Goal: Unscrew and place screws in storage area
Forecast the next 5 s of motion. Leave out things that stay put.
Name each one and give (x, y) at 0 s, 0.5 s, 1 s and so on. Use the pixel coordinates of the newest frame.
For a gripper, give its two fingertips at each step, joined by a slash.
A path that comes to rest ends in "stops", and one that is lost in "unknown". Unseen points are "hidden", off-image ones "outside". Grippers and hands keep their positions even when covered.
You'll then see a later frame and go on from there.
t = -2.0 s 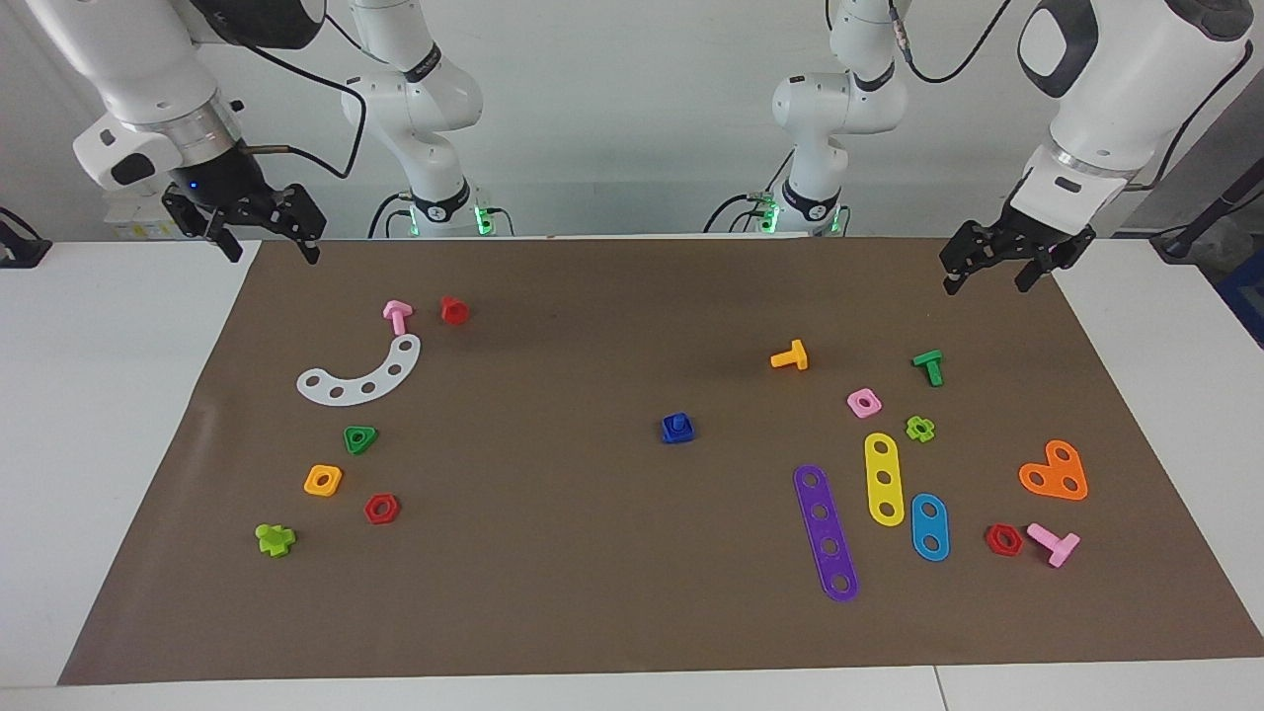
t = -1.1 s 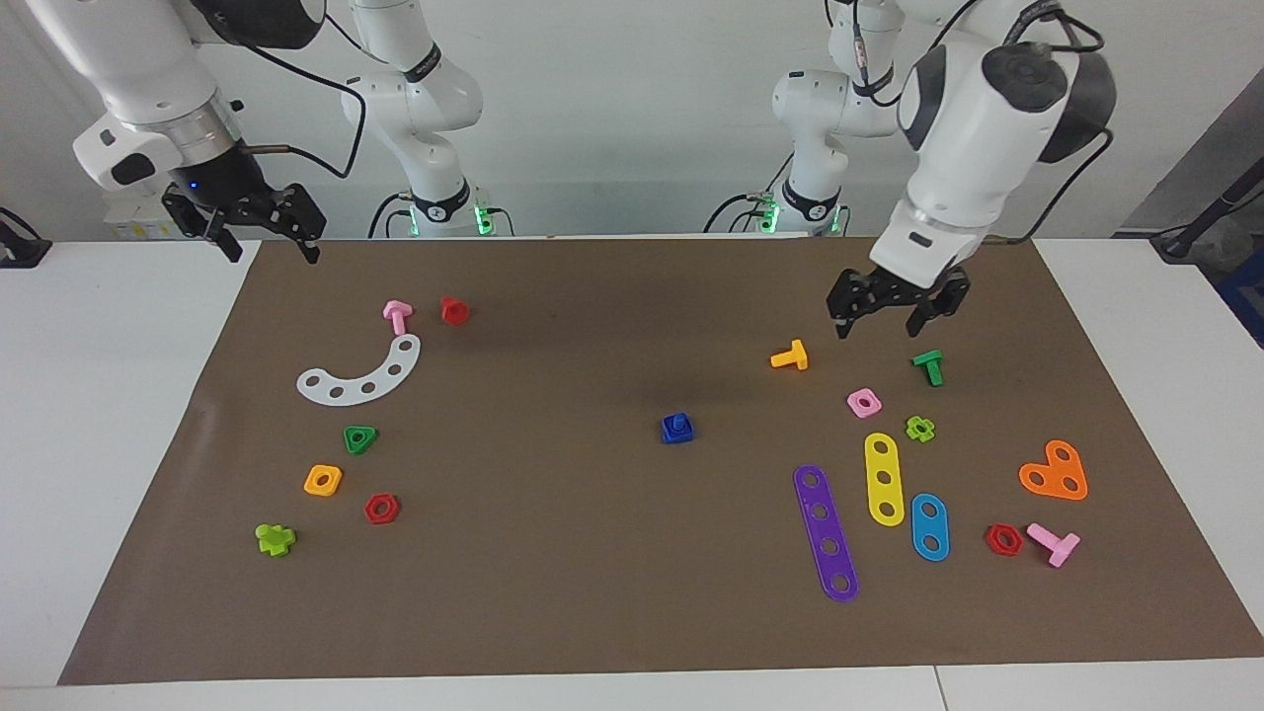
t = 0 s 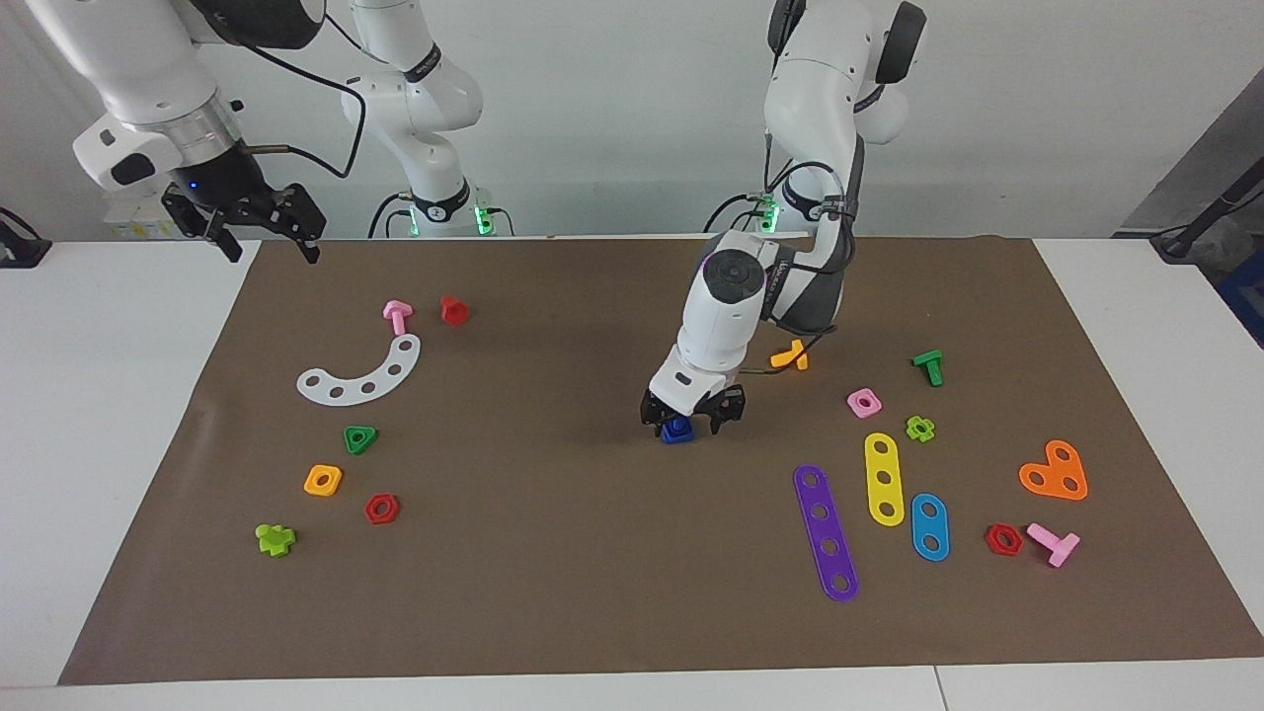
blue square nut: (677, 425) (677, 425) (677, 425) (677, 424) (677, 423) (707, 424) (795, 417) stops
robot's left gripper: (659, 432)/(710, 429) (653, 425)/(697, 424) (657, 425)/(690, 424) (661, 425)/(687, 424) (661, 425)/(688, 424) (676, 414)/(704, 412) (783, 411)/(811, 409) (793, 406)/(819, 406) (787, 406)/(824, 405) (802, 401)/(855, 400) (917, 362)/(971, 359)
robot's right gripper: (239, 256)/(311, 257) (236, 256)/(309, 257) (236, 256)/(308, 257) (236, 256)/(308, 257) (237, 257)/(310, 258) (258, 257)/(330, 259) (300, 274)/(374, 273) (492, 362)/(559, 366) (608, 410)/(666, 415) (640, 435)/(692, 437) (658, 428)/(694, 429)

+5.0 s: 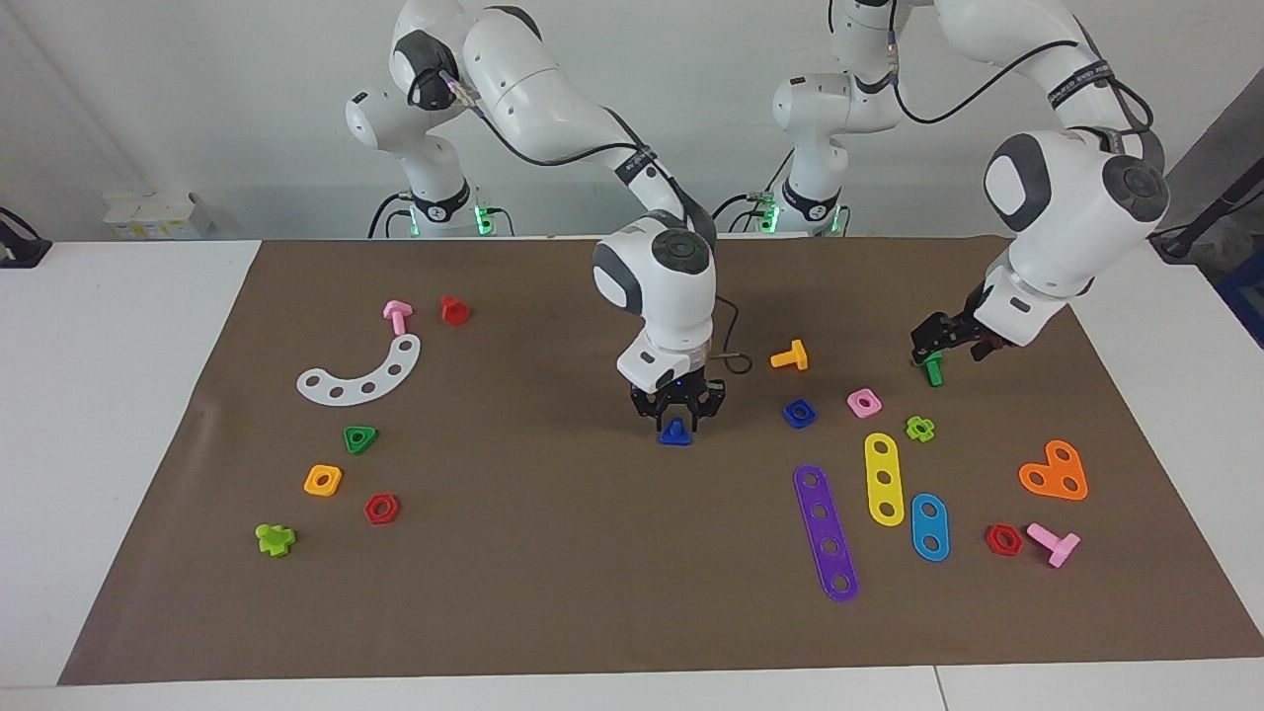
blue triangular-head screw: (675, 433) (675, 433) (670, 434) (582, 449) (444, 460) (399, 456) stops
robot's left gripper: (920, 359)/(974, 355) (955, 306)/(1017, 303) (964, 293)/(1031, 289) stops
robot's right gripper: (659, 428)/(693, 428) (660, 427)/(686, 428) (665, 427)/(682, 427) (650, 437)/(662, 438) (437, 451)/(450, 451) (391, 448)/(403, 448) (396, 443)/(407, 443) (364, 443)/(411, 440) (284, 335)/(351, 339) (243, 274)/(307, 279) (231, 256)/(301, 262)

